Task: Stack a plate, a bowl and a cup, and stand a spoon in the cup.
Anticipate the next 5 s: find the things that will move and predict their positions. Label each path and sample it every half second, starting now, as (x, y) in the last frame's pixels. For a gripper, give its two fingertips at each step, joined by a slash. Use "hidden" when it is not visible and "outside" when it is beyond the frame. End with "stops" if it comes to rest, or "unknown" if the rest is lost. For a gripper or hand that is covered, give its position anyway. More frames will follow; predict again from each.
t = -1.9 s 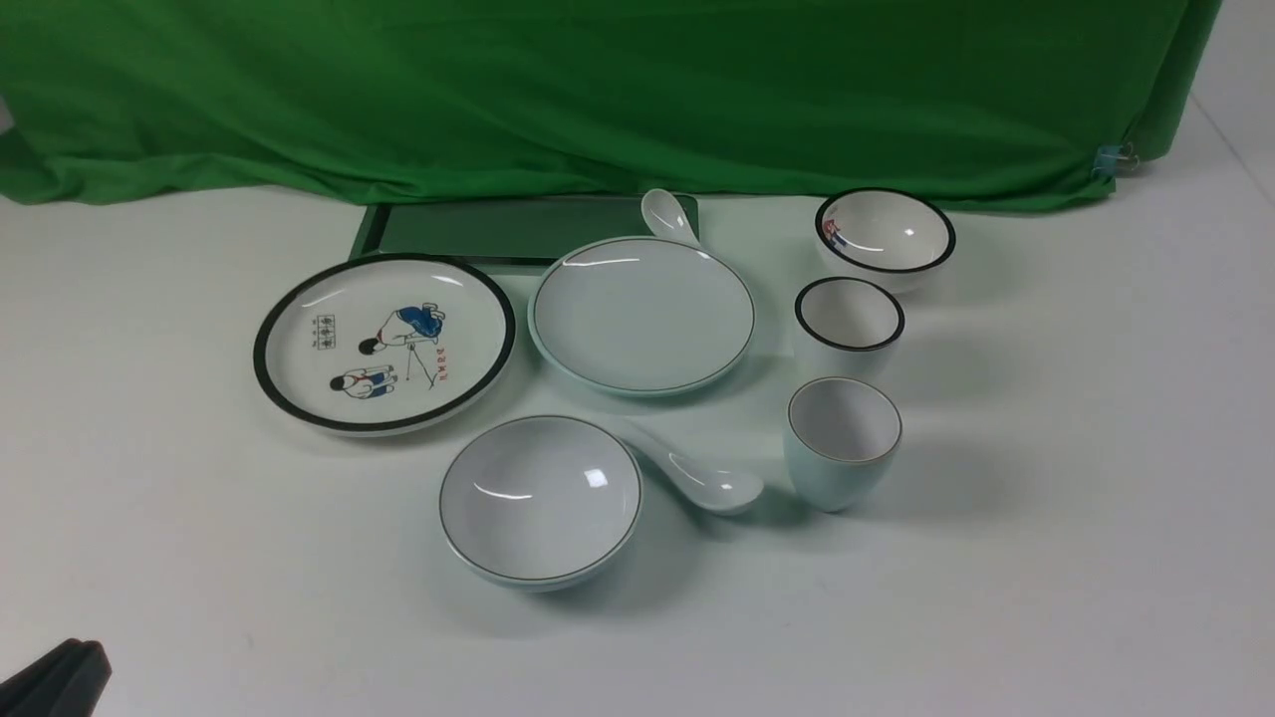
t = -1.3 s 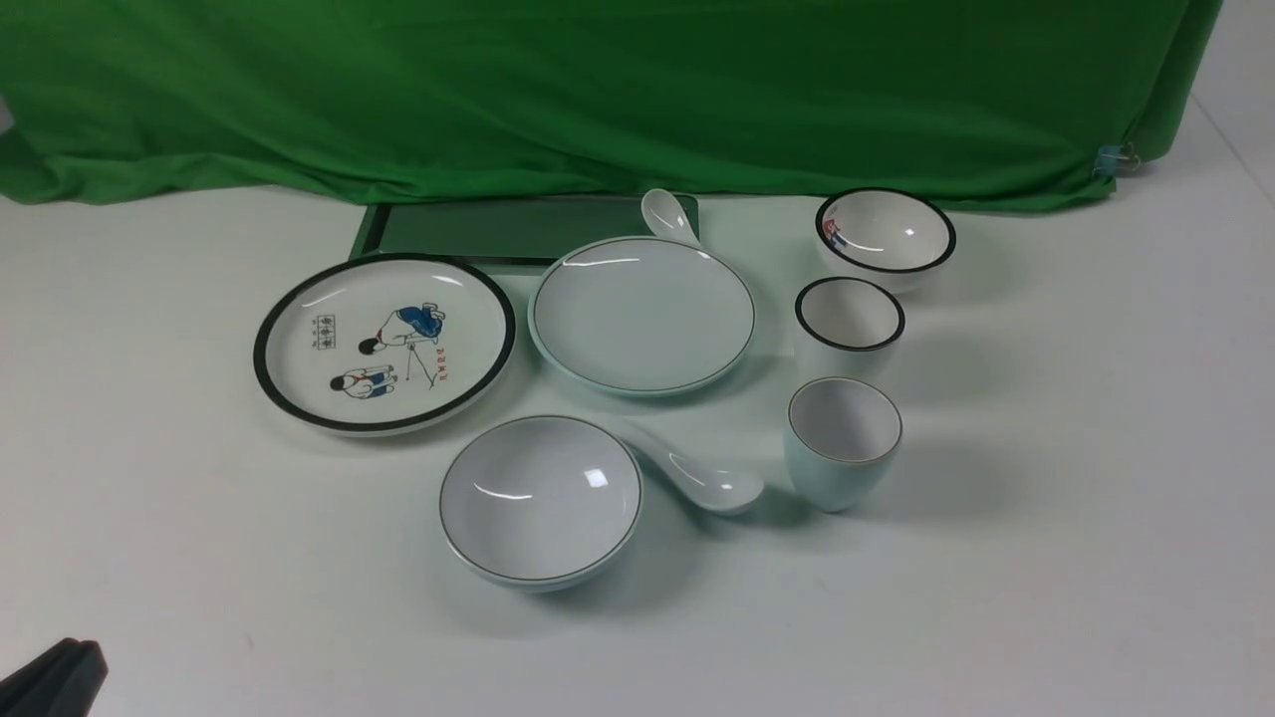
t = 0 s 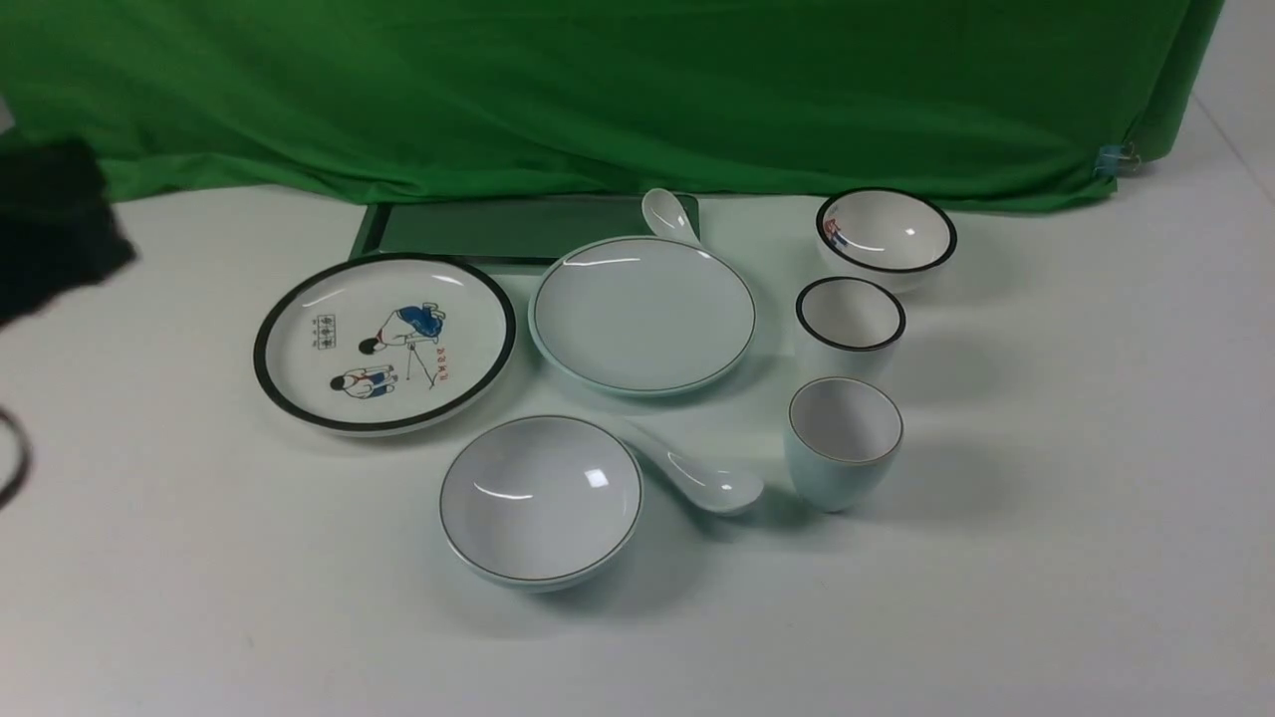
pale blue bowl: (540, 502) (540, 502) (548, 506) (579, 428) (610, 351) (636, 289) stops
pale blue cup: (841, 442) (841, 442) (841, 442) (841, 442) (841, 442) (827, 425) (757, 341) (687, 257) (657, 253) (653, 275) (643, 271)
robot's left gripper: (96, 177)/(98, 176) (414, 443)/(480, 454) (476, 489)/(498, 496) (582, 269)/(586, 271) (586, 271)/(595, 272) (512, 154)/(585, 168) (286, 27)/(292, 29) (40, 366)/(40, 366) (102, 334)/(103, 334) (140, 352)/(140, 352) (140, 354)/(140, 354)
robot's right gripper: outside (1014, 497)/(1018, 495) (1006, 522)/(1009, 520) (996, 523)/(999, 521) (1025, 528)/(1029, 525) (858, 405)/(906, 377) (872, 411)/(880, 405) (706, 213)/(714, 207) (688, 222)/(697, 218) (685, 246)/(693, 242) (657, 230)/(710, 207)

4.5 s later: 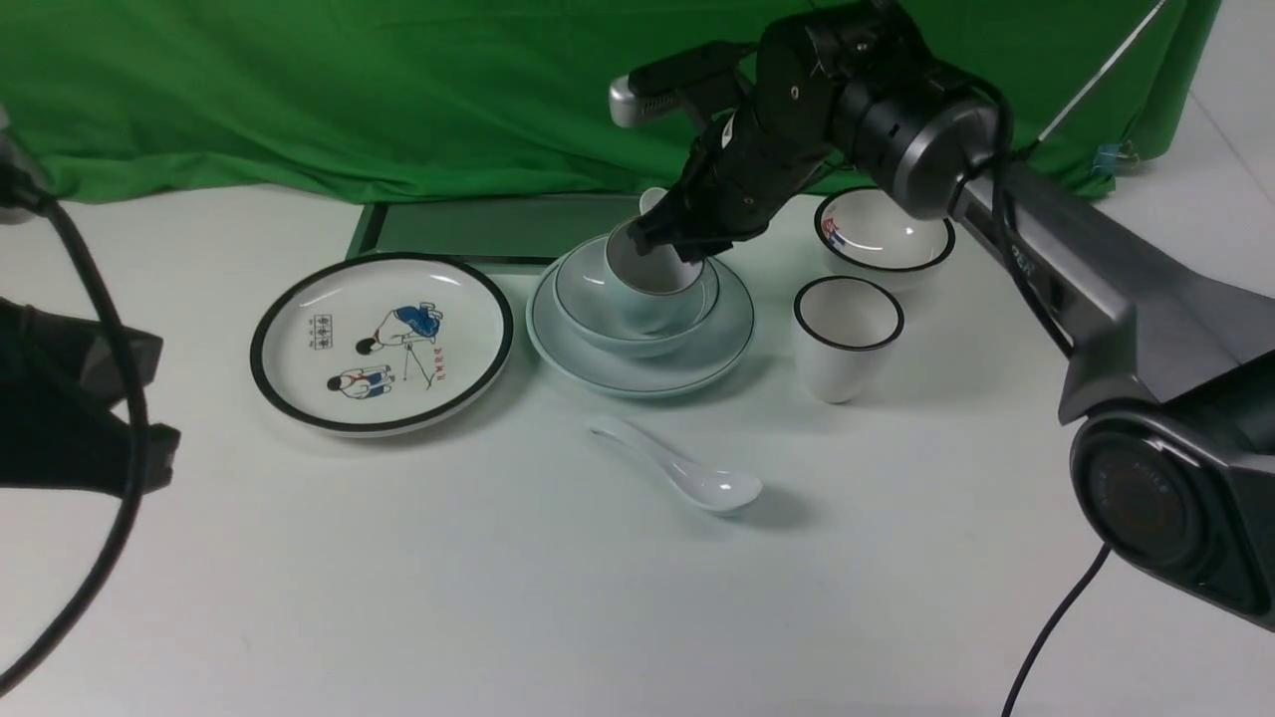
pale ceramic soup spoon: (687, 472) (687, 472) (687, 472) (679, 477) (602, 320) (598, 188) (611, 192) (614, 223) stops
robot's left gripper: (140, 352)/(140, 352) (140, 354)/(140, 354) (156, 357)/(157, 358) (161, 353)/(162, 354) (162, 353)/(163, 353) (167, 346)/(168, 346) (168, 347)/(170, 348) (172, 348)/(173, 348) outside outside outside
robot's right gripper: (685, 246)/(693, 242) (657, 230)/(710, 207) (665, 454)/(706, 409) (628, 465)/(652, 437) (583, 382)/(599, 365) (539, 117)/(560, 103) (563, 125)/(583, 112) (566, 170)/(588, 153) (619, 70)/(628, 61) (963, 252)/(965, 250) (1035, 547)/(1038, 544)

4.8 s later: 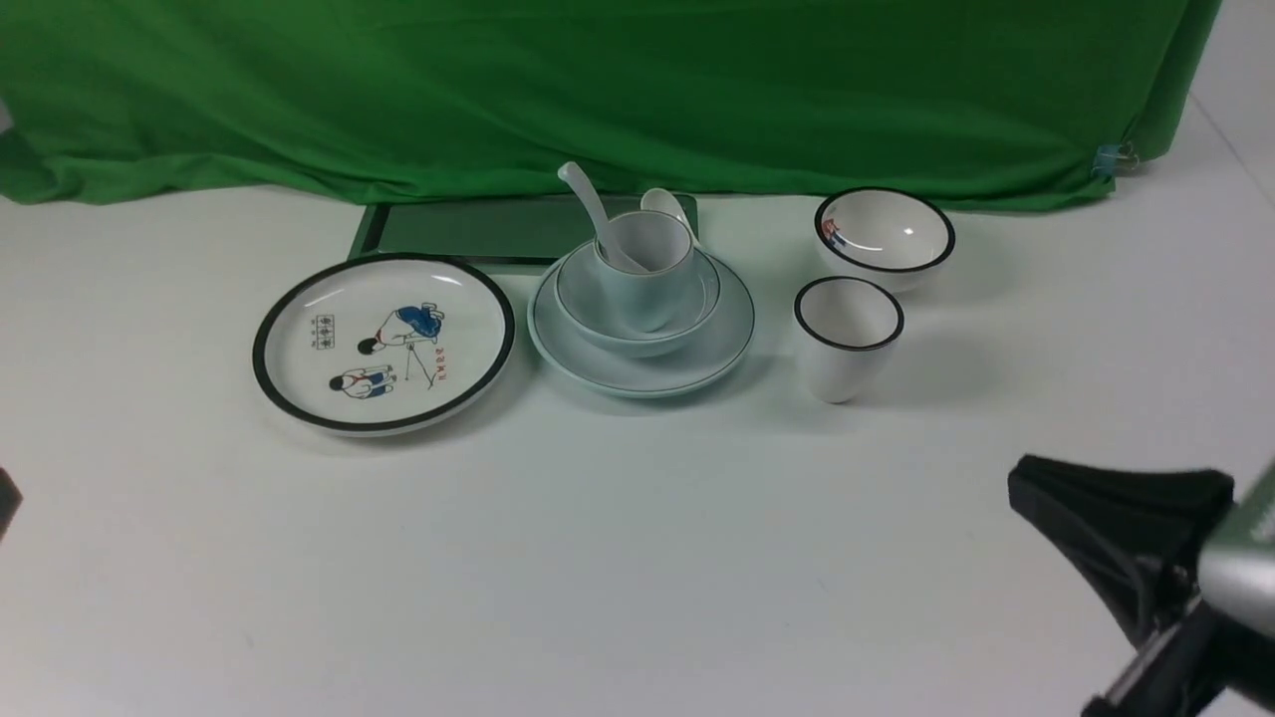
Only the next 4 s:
robot's left gripper: outside outside outside outside outside outside/(1, 533) (16, 655)/(18, 656) stops
robot's right gripper: (1025, 475)/(1027, 473) (1034, 712)/(1039, 706) (1271, 596)/(1273, 595) outside outside outside outside stops

